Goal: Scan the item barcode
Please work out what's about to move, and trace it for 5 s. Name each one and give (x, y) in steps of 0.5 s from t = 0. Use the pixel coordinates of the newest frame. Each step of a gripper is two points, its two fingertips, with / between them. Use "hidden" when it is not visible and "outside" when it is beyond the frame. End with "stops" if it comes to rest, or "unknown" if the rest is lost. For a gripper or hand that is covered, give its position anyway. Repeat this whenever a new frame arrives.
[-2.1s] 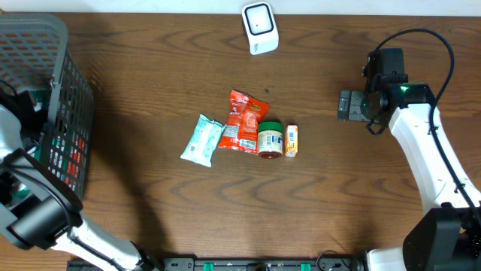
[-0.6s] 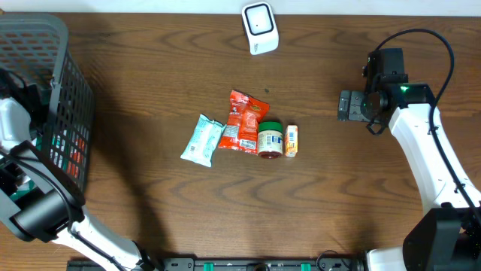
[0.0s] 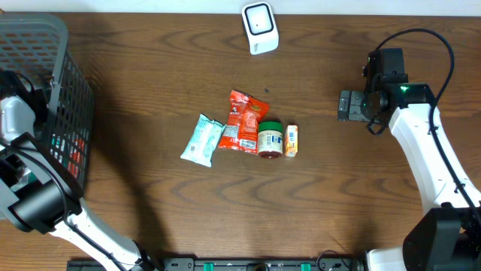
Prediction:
green 3M packet: (29, 141) (19, 118) (7, 114) (21, 120) (111, 117) (174, 131) (177, 135) (180, 140) stops
robot's left gripper: (42, 139)/(68, 130) (39, 125)/(40, 124) outside outside (111, 106)/(113, 106) (173, 121)/(174, 121) (193, 124)/(201, 124) (142, 73)/(179, 70) outside/(16, 83) (14, 170)/(50, 141) (34, 178)/(62, 147)

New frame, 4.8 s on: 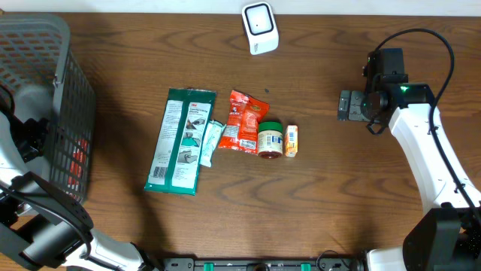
red stick sachet: (77, 163) (77, 163) (77, 163) hidden hidden (76, 157) (76, 157) hidden hidden (70, 141) (27, 104)
robot's left gripper: (29, 176)/(59, 146) (47, 185)/(70, 153) (62, 188)/(65, 153) (76, 187)/(67, 155) (76, 184)/(67, 158) (51, 164)/(50, 137) (41, 161)/(44, 127) (68, 176)/(57, 143) (77, 178)/(67, 153) (66, 161)/(66, 160) outside

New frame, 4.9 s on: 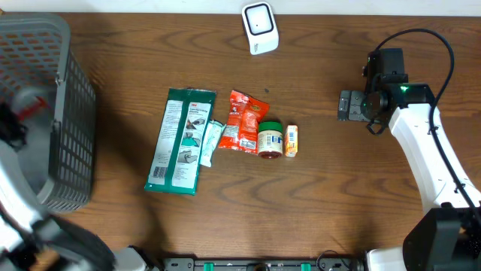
red stick sachet: (27, 113) (55, 87) (180, 139) (226, 164) (232, 172) (237, 175) (240, 177) (236, 181) stops
robot's left gripper: (5, 124)/(4, 123) (39, 87)/(40, 85) (185, 136)/(186, 136) (228, 156)/(230, 156) (233, 165)/(234, 165) (239, 170)/(241, 170) (239, 169)/(242, 169) (230, 166)/(241, 166) (200, 137)/(223, 133) (161, 129)/(191, 117) (161, 129)/(191, 117)

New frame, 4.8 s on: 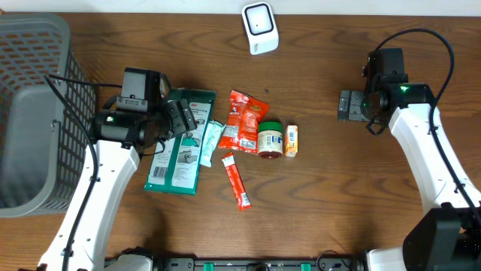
robot's right gripper: (345, 109)/(384, 113) (345, 109)/(384, 113) (345, 109)/(384, 113) (345, 108)/(384, 113) (345, 107)/(383, 112) (321, 108)/(355, 114) (320, 112)/(331, 115) (291, 126)/(313, 128) (290, 130)/(312, 132) (287, 139)/(308, 141) (301, 140)/(319, 141)

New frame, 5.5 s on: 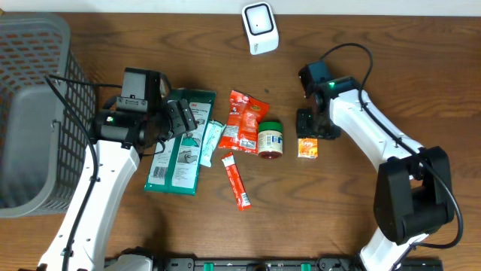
small orange and white pack: (307, 143) (308, 143) (308, 143) (311, 136) (314, 127) (307, 126) (299, 135) (301, 139) (303, 141) stops
robot's right gripper: (303, 135)/(319, 136) (292, 137)/(305, 136) (299, 143)/(309, 142) (306, 144)/(306, 144) (311, 124)/(311, 124) (312, 121)/(312, 121) (300, 136)/(300, 136) (303, 136)/(304, 137) (306, 141)/(312, 143) (313, 134)/(323, 137) (314, 127)/(334, 131)

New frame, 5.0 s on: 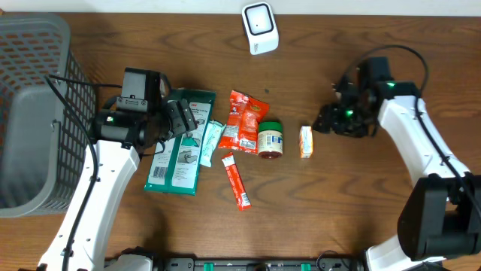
small orange and white pack: (306, 142) (306, 142) (306, 142) (307, 142) (308, 142) (311, 139) (319, 123) (323, 57) (284, 31) (265, 20) (263, 20)
robot's right gripper: (314, 127)/(334, 131) (296, 136)/(325, 134) (298, 141)/(318, 141) (303, 147)/(316, 147) (305, 143)/(316, 143) (307, 142)/(315, 142) (321, 122)/(324, 122) (325, 53)/(328, 53) (271, 16)/(275, 15) (268, 18)/(272, 18) (265, 15)/(268, 15)

